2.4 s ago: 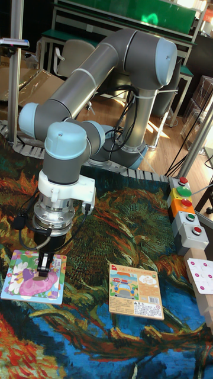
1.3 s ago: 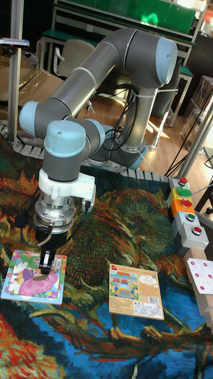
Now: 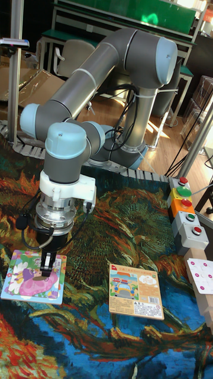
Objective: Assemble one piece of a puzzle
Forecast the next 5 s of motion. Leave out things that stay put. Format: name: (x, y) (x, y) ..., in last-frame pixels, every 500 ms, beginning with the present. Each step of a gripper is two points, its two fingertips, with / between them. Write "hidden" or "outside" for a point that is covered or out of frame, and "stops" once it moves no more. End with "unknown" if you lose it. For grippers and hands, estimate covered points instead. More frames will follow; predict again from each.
black two-finger gripper: (46, 276)/(46, 274) (46, 274)/(46, 272) (46, 272)/(47, 270) (45, 273)/(45, 271) (43, 272)/(44, 270) (43, 271)/(43, 270) (42, 270)/(42, 269) stops

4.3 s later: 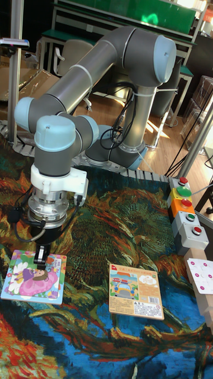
black two-finger gripper: (41, 269)/(41, 267) (41, 269)/(42, 267) (42, 269)/(42, 267) (41, 267)/(41, 266) (40, 266)/(41, 264) (40, 264)/(41, 262) (41, 263)/(41, 262) (41, 262)/(42, 261) stops

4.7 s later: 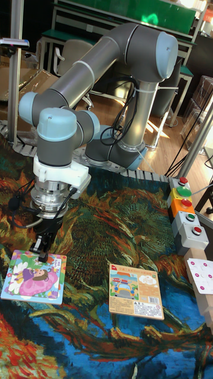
black two-finger gripper: (42, 261)/(43, 260) (42, 261)/(43, 260) (41, 261)/(42, 259) (41, 260)/(42, 259) (43, 260)/(44, 259) (42, 260)/(43, 259) (40, 260)/(41, 259) (38, 260)/(39, 259) (38, 261)/(39, 259) (39, 262)/(40, 260) (40, 262)/(41, 261)

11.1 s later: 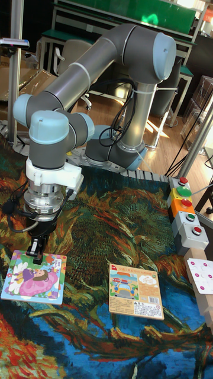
black two-finger gripper: (37, 264)/(38, 262) (37, 263)/(38, 262) (37, 263)/(38, 261) (38, 262)/(39, 261) (37, 262)/(38, 261) (37, 262)/(38, 261) (42, 262)/(43, 260) (46, 261)/(47, 260) stops

